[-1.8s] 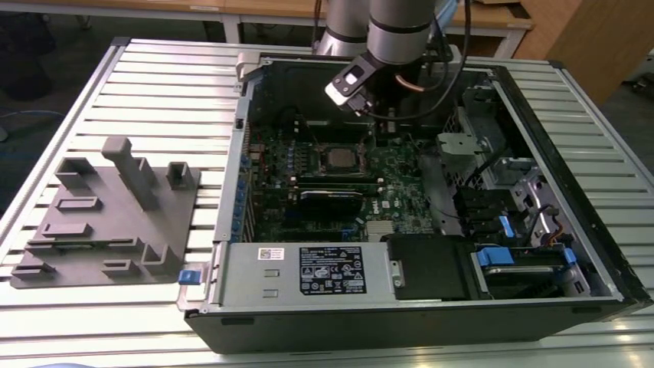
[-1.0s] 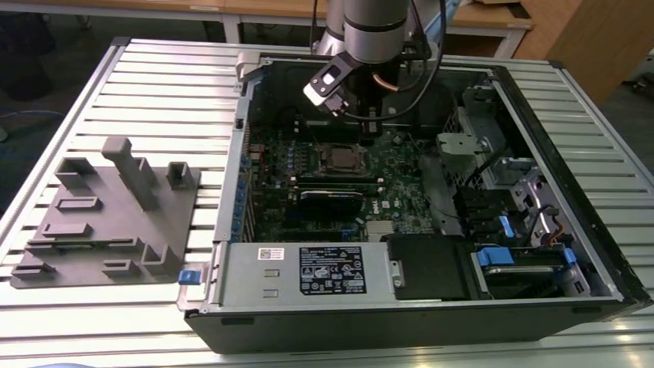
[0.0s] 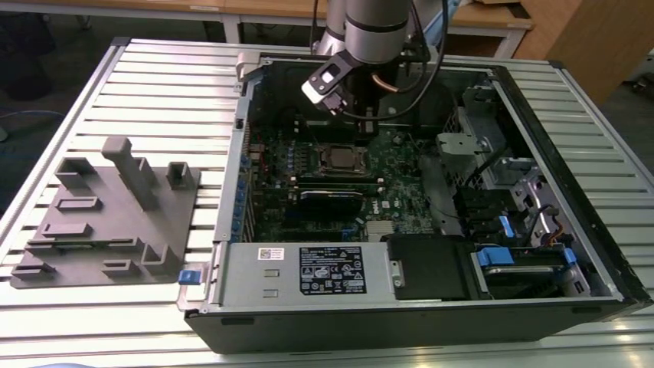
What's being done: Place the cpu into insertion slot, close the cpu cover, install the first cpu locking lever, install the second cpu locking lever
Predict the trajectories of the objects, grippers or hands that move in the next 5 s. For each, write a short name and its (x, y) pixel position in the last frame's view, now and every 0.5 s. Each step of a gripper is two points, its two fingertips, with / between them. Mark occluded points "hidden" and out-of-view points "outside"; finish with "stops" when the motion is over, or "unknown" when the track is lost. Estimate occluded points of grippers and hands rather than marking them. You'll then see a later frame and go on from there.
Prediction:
gripper: (359, 152)/(359, 152) (357, 152)/(357, 152) (356, 152)/(356, 152) (351, 153)/(351, 153) (347, 155)/(347, 155) stops

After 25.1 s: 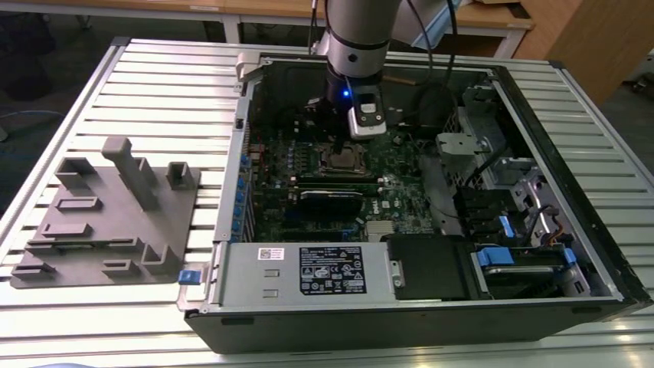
gripper: (339, 157)/(339, 156) (339, 157)/(338, 157) (338, 157)/(338, 157) (338, 158)/(338, 158) (339, 158)/(339, 158) (339, 158)/(339, 158) (339, 158)/(339, 158) (337, 158)/(337, 158) (332, 159)/(332, 159) (329, 160)/(328, 160) (326, 162)/(326, 162)

